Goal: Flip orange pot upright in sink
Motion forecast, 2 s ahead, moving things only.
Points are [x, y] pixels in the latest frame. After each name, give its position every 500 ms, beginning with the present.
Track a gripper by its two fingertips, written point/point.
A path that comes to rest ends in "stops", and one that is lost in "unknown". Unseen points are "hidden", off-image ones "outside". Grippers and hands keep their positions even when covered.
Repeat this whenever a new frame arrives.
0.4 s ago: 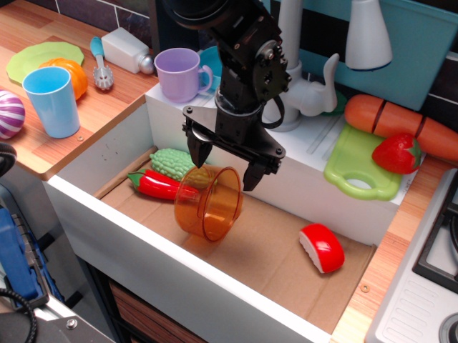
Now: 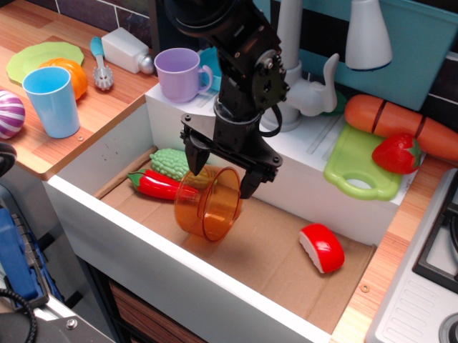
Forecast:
orange translucent pot: [208, 203] [208, 203] [208, 203] [223, 201] [216, 209]
robot gripper: [195, 175]/[243, 198] [196, 179]/[239, 207] [191, 178]/[230, 212] [185, 184]/[213, 207] [200, 200]/[208, 206]

